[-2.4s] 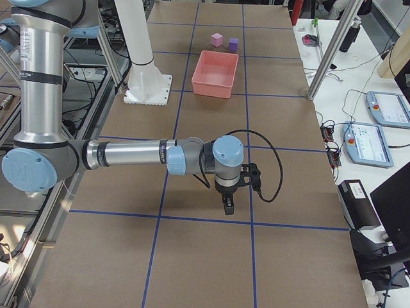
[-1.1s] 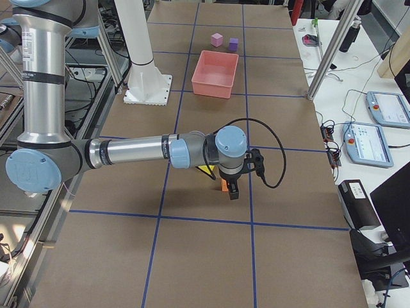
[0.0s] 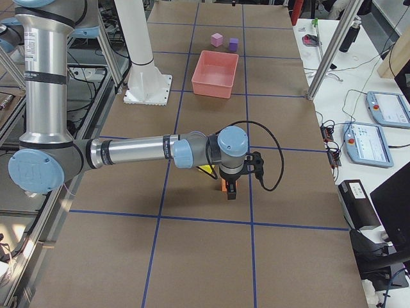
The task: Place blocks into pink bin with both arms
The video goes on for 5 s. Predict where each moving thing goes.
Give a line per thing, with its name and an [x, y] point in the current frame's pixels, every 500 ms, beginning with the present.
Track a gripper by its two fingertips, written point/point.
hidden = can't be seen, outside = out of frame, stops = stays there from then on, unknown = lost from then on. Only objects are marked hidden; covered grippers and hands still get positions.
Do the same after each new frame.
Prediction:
pink cube: [217, 40] [217, 40] [217, 40] [217, 40] [217, 40] [217, 40] [217, 40] [217, 40] [217, 40] [218, 36] [221, 28]
robot's left gripper: [234, 1]/[232, 7] [229, 16]/[224, 22] [223, 26]/[217, 32] [220, 30]/[213, 37] [219, 32]/[212, 38] [218, 33]/[212, 39] [219, 34]/[212, 40] [219, 34]/[212, 40] [219, 36]/[214, 41] [217, 34]/[214, 38] [218, 22]/[214, 26]
robot's right gripper: [228, 173]/[230, 195] [229, 171]/[231, 193] [229, 164]/[230, 184] [229, 156]/[229, 176] [229, 154]/[228, 173] [229, 154]/[228, 173] [229, 154]/[228, 173] [229, 154]/[228, 173] [229, 154]/[228, 173] [229, 152]/[228, 172] [230, 143]/[230, 162]

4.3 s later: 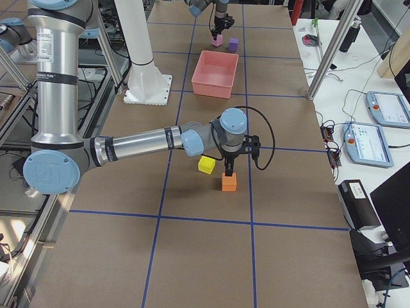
pink cube: [217, 40] [220, 31] [223, 23] [225, 18] [227, 21] [228, 23] [227, 24] [226, 25] [223, 31] [219, 36] [217, 40]
yellow cube: [206, 164] [206, 164] [206, 164] [206, 164] [206, 164] [206, 164] [206, 164] [206, 164] [210, 159] [213, 154] [218, 145]
robot's left gripper: [218, 36]/[214, 40] [217, 27]/[213, 31] [220, 16]/[217, 20] [227, 12]/[226, 16] [229, 15]/[229, 20] [227, 20]/[226, 24] [226, 21]/[226, 25] [226, 21]/[225, 26] [226, 21]/[225, 26] [221, 27]/[221, 32] [216, 43]/[215, 48]
robot's right gripper: [229, 153]/[228, 173] [229, 148]/[229, 167] [230, 140]/[228, 157] [226, 142]/[221, 157] [219, 147]/[214, 162] [215, 150]/[210, 164] [212, 154]/[206, 167] [209, 155]/[203, 168] [208, 158]/[203, 169] [212, 154]/[208, 162] [219, 141]/[215, 150]

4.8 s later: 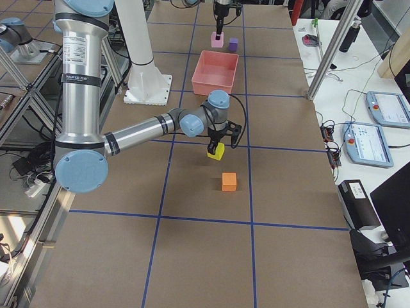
pink cube: [217, 40] hidden hidden hidden hidden hidden [225, 80] stops
yellow cube: [216, 151] [223, 133] [230, 116] [232, 90] [226, 77] [219, 69] [212, 61] [209, 63] [207, 64] stops
robot's left gripper: [217, 36]/[217, 41] [214, 58]/[214, 63] [215, 59]/[214, 68] [221, 46]/[219, 55] [231, 27]/[229, 36] [234, 25]/[232, 33] [235, 30]/[234, 38] [236, 34]/[235, 41] stops
robot's right gripper: [217, 146]/[213, 154] [224, 129]/[220, 138] [229, 111]/[226, 121] [233, 85]/[231, 93] [226, 66]/[223, 74] [219, 58]/[215, 65] [212, 58]/[209, 64] [208, 60]/[205, 66] [207, 61]/[204, 67] stops

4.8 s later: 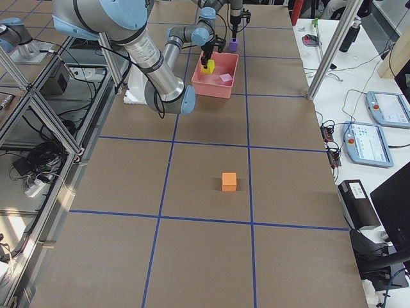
purple cube: [233, 44] [233, 44] [233, 44] [233, 44] [233, 44] [233, 44] [235, 36] [237, 28] [234, 27] [227, 35] [219, 43]
yellow cube: [208, 66] [208, 70] stops
robot's left gripper: [234, 34]/[233, 41] [234, 35]/[233, 42] [234, 35]/[233, 43] [234, 36]/[233, 43] [234, 40]/[233, 47] [234, 42]/[233, 46] [233, 35]/[233, 40] [237, 24]/[238, 29] [236, 21]/[237, 27] [227, 32]/[228, 38] [219, 42]/[220, 48]
robot's right gripper: [208, 63]/[205, 69] [208, 65]/[206, 70] [209, 64]/[206, 70] [211, 60]/[206, 69] [215, 56]/[210, 66] [218, 53]/[213, 63] [223, 51]/[217, 61] [238, 77]/[235, 86] [246, 120]/[250, 131] [242, 144]/[248, 158] [234, 159]/[239, 175]

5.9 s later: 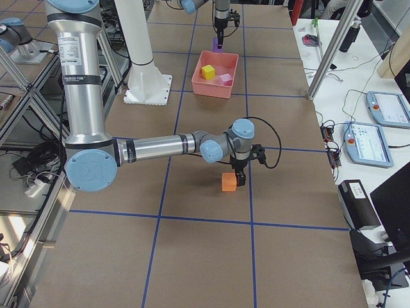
purple cube: [217, 45] [217, 45] [217, 46] [217, 47] [219, 56] [222, 65] hidden hidden hidden [223, 69] [223, 69]
orange cube: [229, 182] [229, 182] [229, 182] [229, 181] [230, 176] [231, 171] [235, 143] [242, 102] [230, 89] [220, 78] [218, 79]
robot's left gripper: [218, 43]/[219, 49] [218, 43]/[219, 49] [218, 43]/[219, 49] [217, 44]/[217, 51] [214, 47]/[214, 53] [214, 45]/[214, 55] [215, 45]/[214, 54] [220, 39]/[219, 49] [226, 28]/[224, 37] [231, 17]/[227, 25] [231, 14]/[227, 21]
robot's right gripper: [234, 169]/[239, 185] [232, 169]/[236, 185] [230, 172]/[234, 188] [228, 173]/[232, 189] [228, 173]/[232, 188] [230, 172]/[232, 182] [238, 137]/[240, 146] [243, 97]/[243, 105] [234, 76]/[233, 83] [220, 74]/[219, 80] [212, 71]/[211, 77]

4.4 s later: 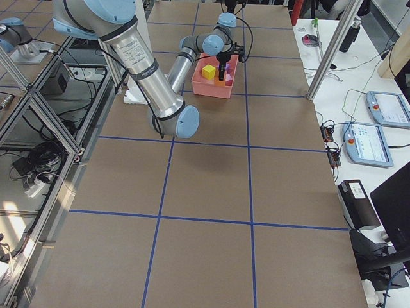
robot's left gripper: [231, 18]/[227, 27] [231, 14]/[227, 21] [231, 13]/[227, 21] [231, 13]/[227, 21] [233, 9]/[229, 17] outside/[236, 2] outside outside outside outside outside
robot's right gripper: [222, 74]/[221, 81] [213, 71]/[212, 77] [210, 68]/[209, 75] [212, 62]/[209, 73] [220, 59]/[217, 71] [239, 81]/[240, 93] [253, 109]/[255, 125] [246, 140]/[247, 158] [236, 164]/[239, 184] [228, 173]/[229, 195] [223, 179]/[224, 201]

